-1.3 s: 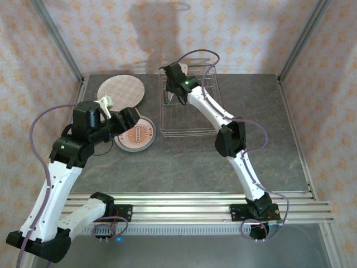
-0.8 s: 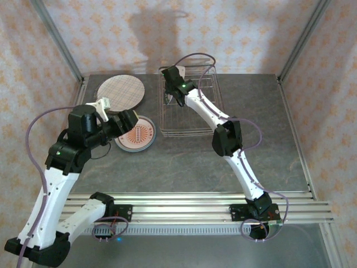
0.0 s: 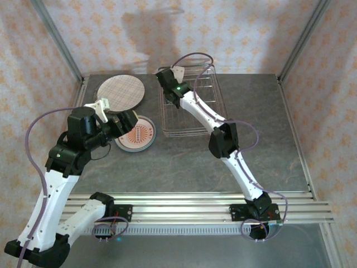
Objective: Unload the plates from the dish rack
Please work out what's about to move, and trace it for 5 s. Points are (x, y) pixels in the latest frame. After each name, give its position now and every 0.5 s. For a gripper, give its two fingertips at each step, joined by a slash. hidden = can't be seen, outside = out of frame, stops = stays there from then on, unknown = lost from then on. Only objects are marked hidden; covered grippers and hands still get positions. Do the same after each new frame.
white plate with green lettered rim: (181, 93) (185, 85) (189, 78) (193, 72) (195, 76) (198, 79) (196, 83) (191, 85) (189, 86) (184, 89) (165, 93)
robot's left gripper: (123, 123)/(136, 116) (123, 122)/(136, 115) (125, 118)/(137, 110) (134, 110)/(143, 98) (157, 107)/(164, 94) (172, 104)/(177, 91) (177, 101)/(180, 91) (179, 95)/(179, 93) (179, 94)/(179, 93) (175, 97)/(176, 97) (153, 100)/(153, 99)
robot's right gripper: (175, 85)/(176, 85) (174, 82)/(175, 82) (183, 67)/(183, 67) (195, 59)/(196, 60) (205, 63)/(206, 64) (211, 78)/(212, 79) (207, 85)/(208, 86) (203, 89)/(203, 90) (201, 88)/(204, 91) (198, 87)/(208, 97) (203, 92)/(215, 95)

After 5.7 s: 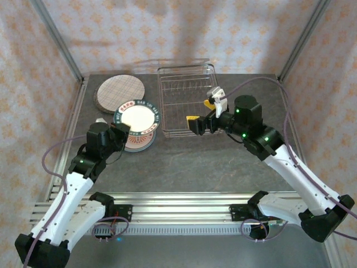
white plate with green lettered rim: (137, 118) (134, 132) (134, 130) (135, 130) (135, 130) (136, 130) (135, 131) stops
robot's left gripper: (128, 127)/(129, 126) (126, 140)/(126, 140) (128, 138)/(128, 137) (130, 135)/(130, 135) (129, 137)/(130, 137) (130, 139)/(130, 138) (130, 139)/(130, 138) (129, 143)/(131, 135) (129, 145)/(131, 136) stops
robot's right gripper: (188, 117)/(204, 103) (188, 124)/(202, 107) (187, 126)/(202, 108) (186, 126)/(200, 109) stops

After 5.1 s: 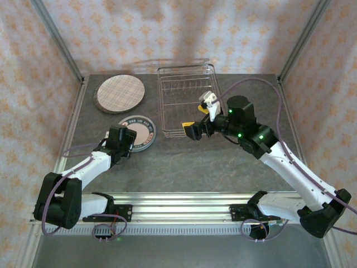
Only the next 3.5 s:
robot's left gripper: (130, 147)/(133, 135) (129, 149)/(133, 136) (128, 154)/(134, 137) (123, 152)/(131, 134) (101, 131)/(116, 115) (83, 138)/(102, 130) (96, 129)/(115, 123) (100, 127)/(119, 123)
robot's right gripper: (184, 124)/(199, 109) (184, 124)/(199, 109) (185, 123)/(200, 108) (201, 97)/(223, 90) (266, 107)/(285, 119) (247, 120)/(266, 126) (241, 127)/(260, 131) (242, 123)/(260, 128)

